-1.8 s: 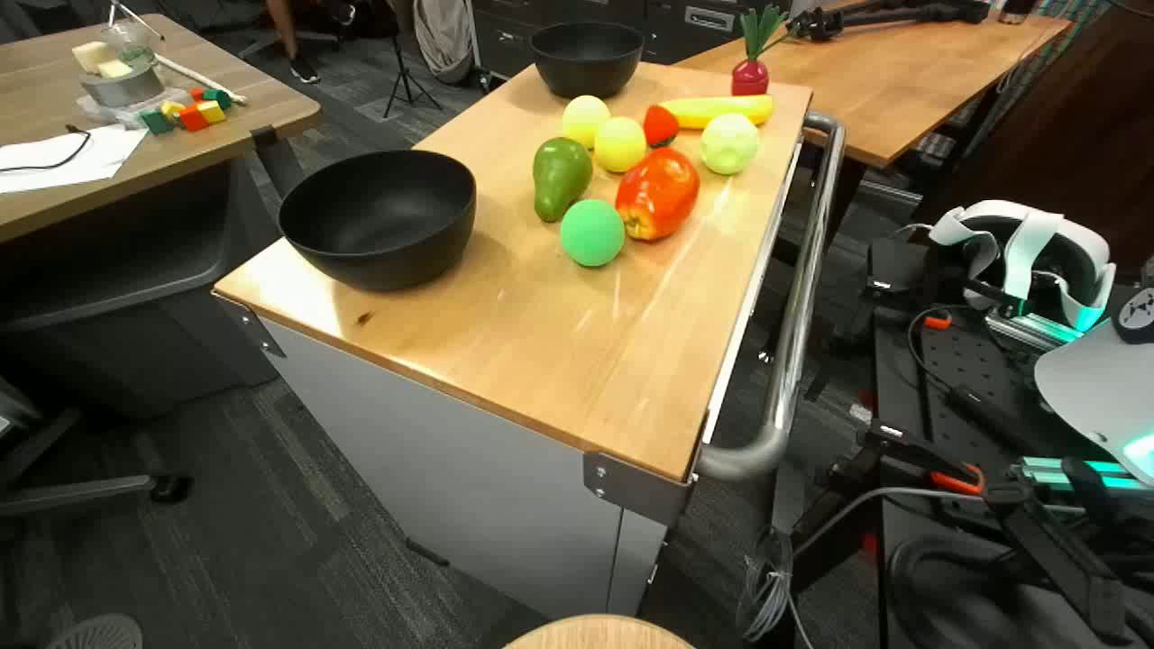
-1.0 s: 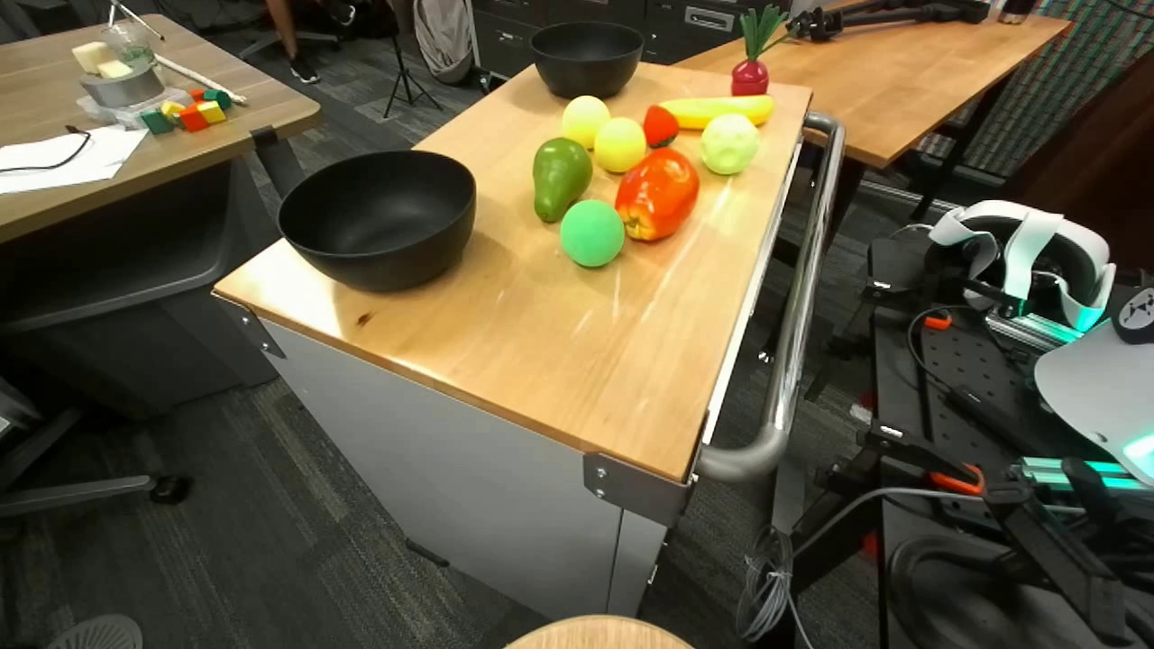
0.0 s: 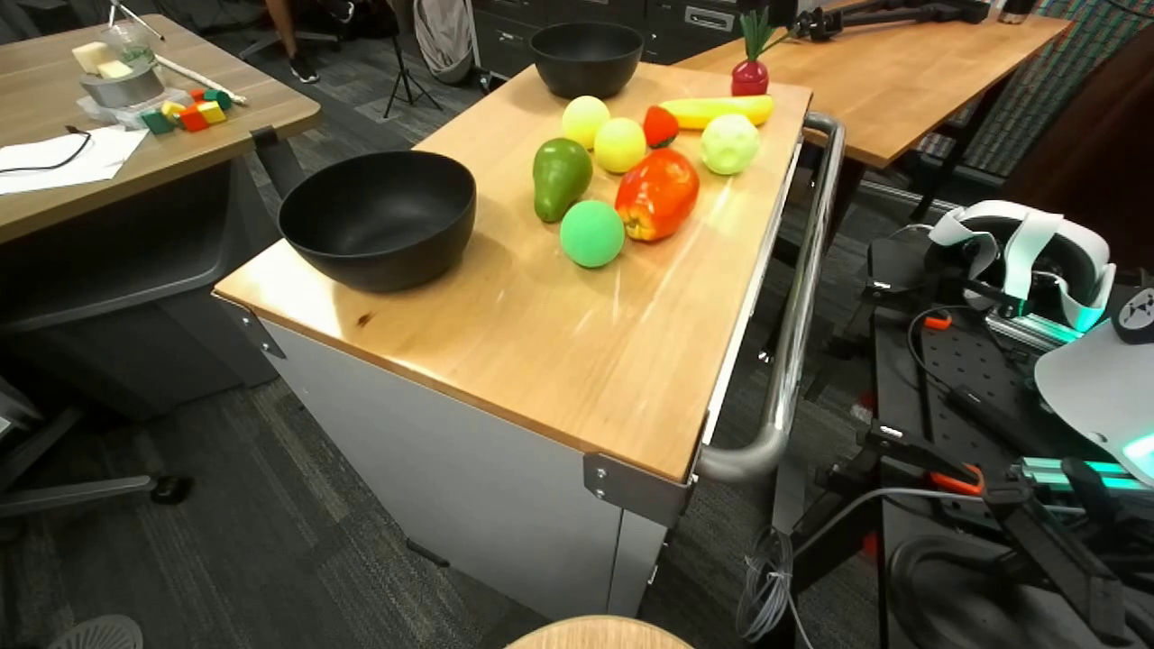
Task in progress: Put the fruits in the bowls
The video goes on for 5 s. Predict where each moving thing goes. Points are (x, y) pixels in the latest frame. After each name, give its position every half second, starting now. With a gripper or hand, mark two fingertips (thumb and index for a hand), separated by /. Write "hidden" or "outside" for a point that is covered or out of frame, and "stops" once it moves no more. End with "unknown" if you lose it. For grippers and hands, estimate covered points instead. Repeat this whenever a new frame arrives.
green ball: (591, 233) (591, 233) (591, 233) (591, 233) (596, 234) (613, 242) (631, 243) (648, 243) (664, 247) (677, 252) (677, 248)
gripper: (749, 12)/(780, 28) outside/(632, 16) (541, 112)/(567, 151) (515, 130)/(534, 166) (558, 216)/(591, 254) (573, 243)/(604, 279) (586, 254)/(604, 280) (584, 225)/(616, 274) (619, 240)/(659, 287) (642, 255)/(679, 294) (651, 266)/(670, 288)

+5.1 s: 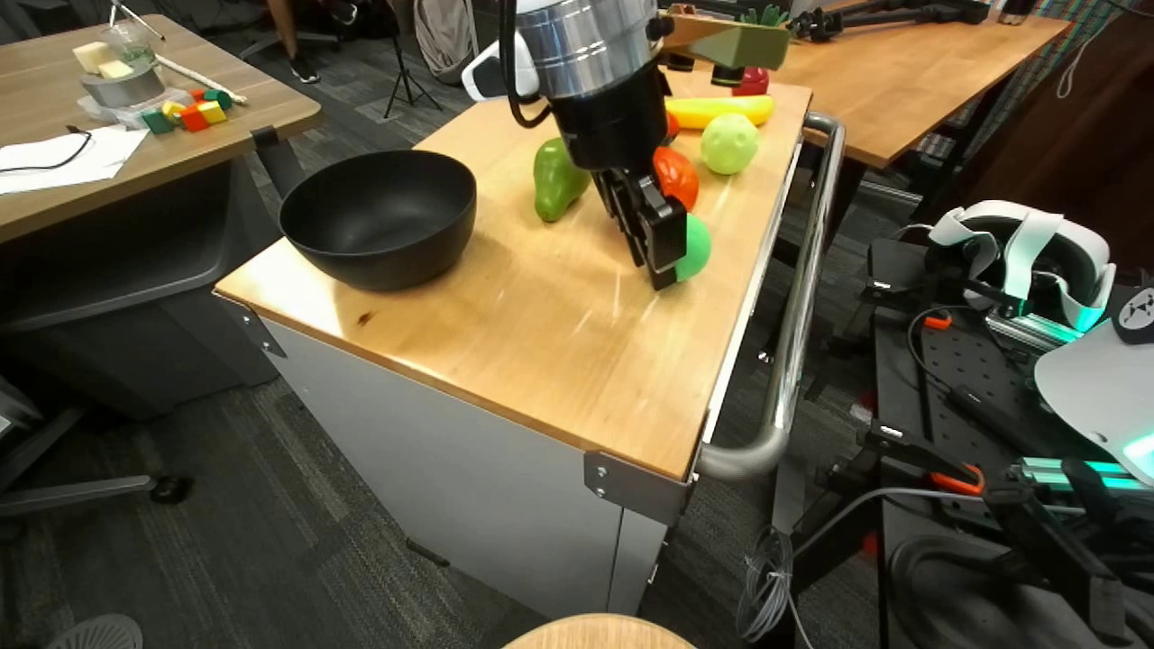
green ball: (676, 247) (600, 199) (486, 152) (410, 142) (404, 220) (426, 212) (393, 215) (399, 209) stops
human hand: outside outside outside (1012, 9)/(992, 25) outside outside (1087, 2)/(1067, 9) outside (1098, 11)/(1093, 31) (1108, 9)/(1097, 25) (1118, 6)/(1102, 20)
gripper: (646, 262)/(664, 283) (572, 200)/(589, 221) (426, 73)/(434, 91) (372, 163)/(377, 181) (378, 87)/(401, 127) outside/(636, 32) (602, 35)/(661, 60) (570, 58)/(630, 85) (556, 97)/(611, 122) (553, 149)/(609, 169) (537, 183)/(589, 200)

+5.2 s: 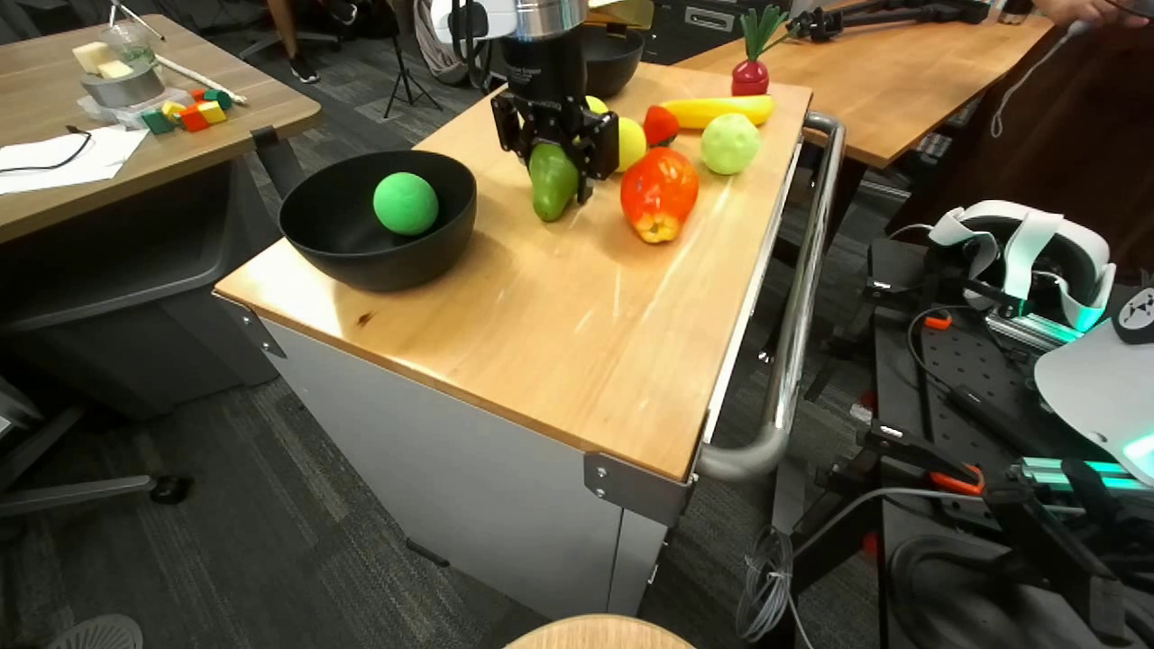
green ball: (406, 204) (406, 204) (406, 204) (398, 206) (374, 216) (370, 223) (385, 219) stops
green avocado: (555, 177) (488, 102) (394, 51) (381, 137) (394, 224) (394, 244) stops
red-orange mango: (660, 195) (660, 195) (660, 195) (660, 195) (660, 195) (660, 195) (660, 195) (660, 195) (657, 195) (648, 199) (643, 215)
human hand: (1122, 5)/(1104, 18) outside (1049, 3)/(1028, 16) (1055, 5)/(1028, 27) outside outside outside outside outside outside outside
gripper: (542, 189)/(584, 203) (479, 116)/(530, 138) (356, 56)/(419, 91) (373, 142)/(424, 171) (364, 121)/(429, 158) (540, 74)/(590, 84) (641, 130)/(697, 137) (648, 166)/(710, 176) (645, 182)/(711, 193) (642, 203)/(698, 212) (620, 213)/(693, 222)

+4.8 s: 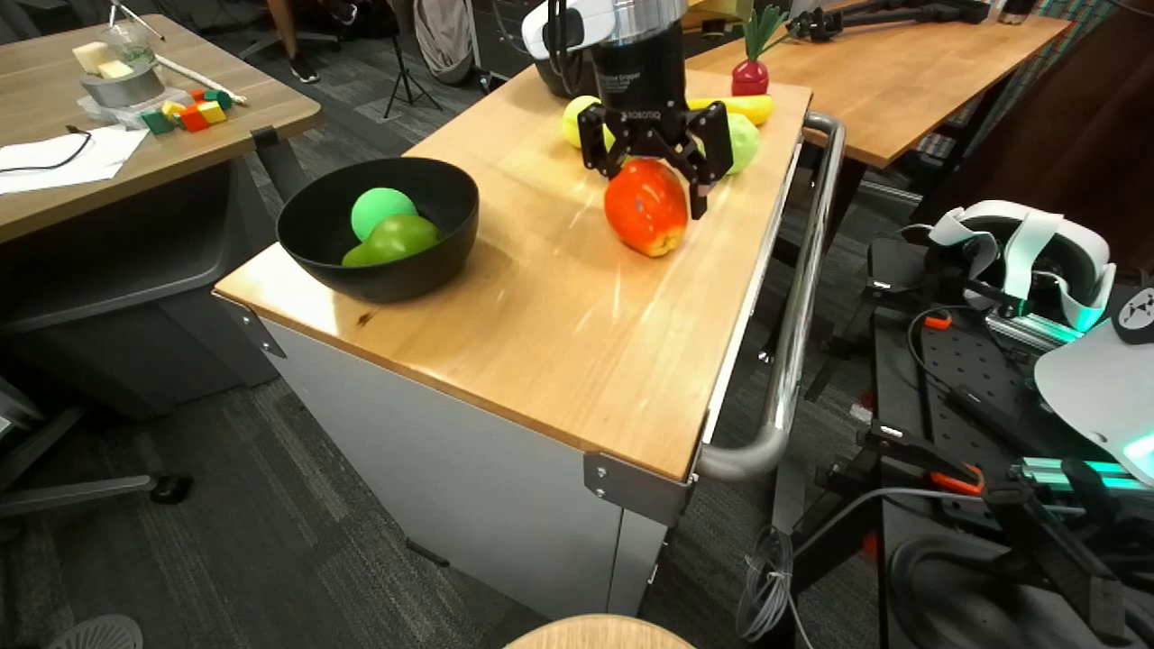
red-orange mango: (646, 207) (640, 226) (638, 240) hidden hidden hidden hidden (563, 7) (574, 28) (598, 47) (593, 49)
human hand: outside outside outside outside outside (1017, 13)/(990, 19) (1032, 32)/(1007, 46) (1042, 36)/(1016, 51) (1046, 18)/(1024, 32) outside outside
gripper: (625, 206)/(696, 215) (613, 230)/(690, 240) (610, 245)/(686, 254) (580, 182)/(656, 194) outside outside outside (577, 19)/(552, 22) (575, 18)/(542, 22) outside (588, 63)/(571, 81)

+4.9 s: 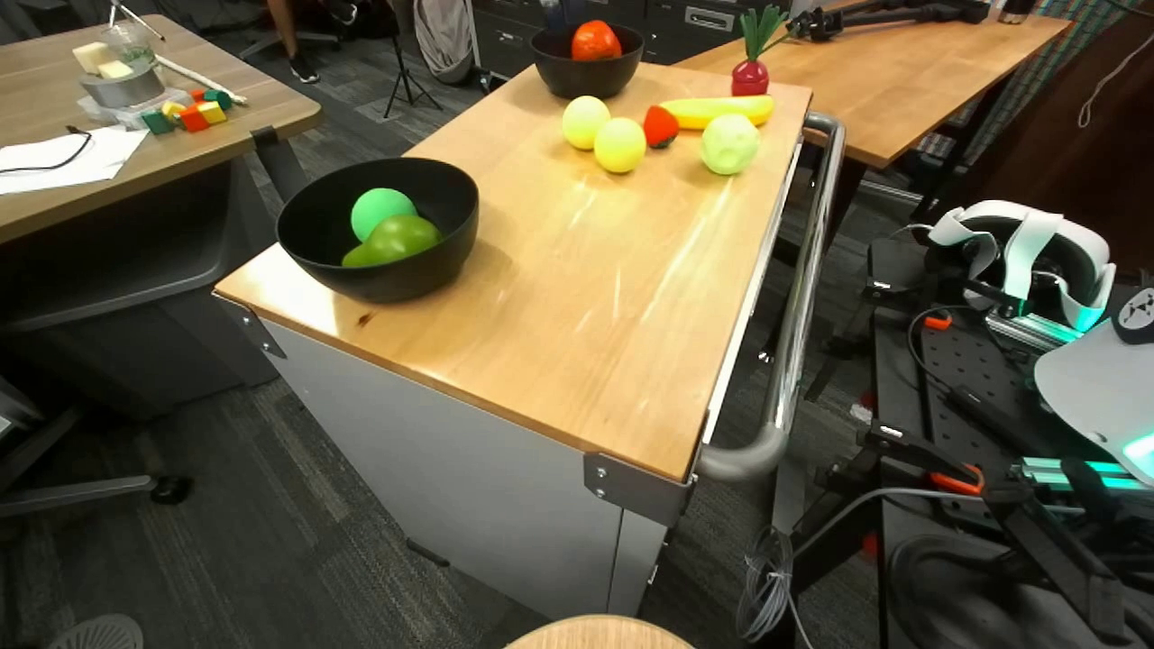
yellow ball: (620, 144) (624, 148) (628, 152) (628, 152) (628, 152) (629, 154) (628, 157) (572, 77) hidden (598, 1) (584, 21)
human hand: outside outside outside outside outside outside outside outside (1044, 7)/(1024, 16) (1059, 31)/(1034, 46) (1071, 7)/(1051, 13)
gripper: (581, 23)/(561, 38) (610, 129)/(600, 151) (621, 146)/(617, 173) (616, 125)/(621, 164) (632, 116)/(637, 159) (628, 119)/(628, 161) (624, 158)/(621, 185) (592, 149)/(588, 167) outside (601, 4)/(582, 3) (585, 40)/(564, 37)

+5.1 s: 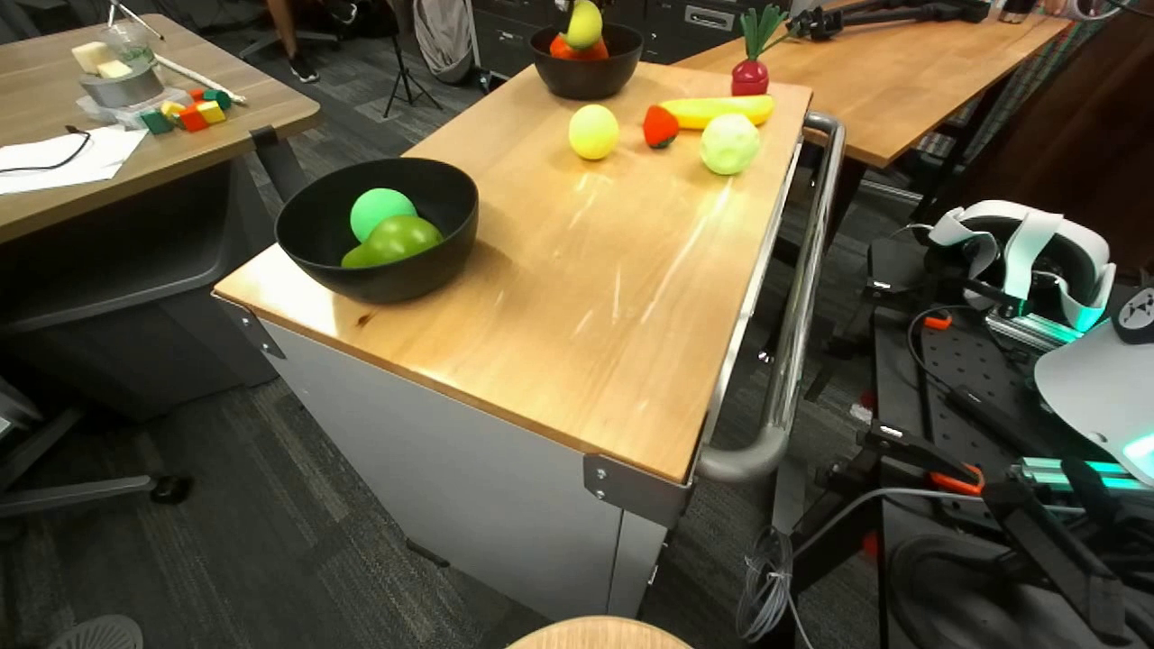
yellow ball: (582, 23) (590, 69) (595, 70) hidden hidden hidden (595, 70) stops
yellow ball: (593, 132) (593, 132) (593, 132) (592, 137) (585, 119) (570, 65) (559, 25) hidden (581, 31) (560, 54) (559, 58)
human hand: (1073, 4)/(1053, 9) outside (1149, 20)/(1134, 36) (1151, 19)/(1140, 34) (1152, 18)/(1143, 32) outside outside (1053, 21)/(1030, 36) (1051, 14)/(1028, 27) outside outside
gripper: (586, 38)/(562, 35) outside (601, 43)/(577, 61) (603, 112)/(582, 129) (598, 140)/(586, 150) (590, 128)/(580, 137) outside (597, 2)/(581, 6) (594, 16)/(572, 23) outside outside

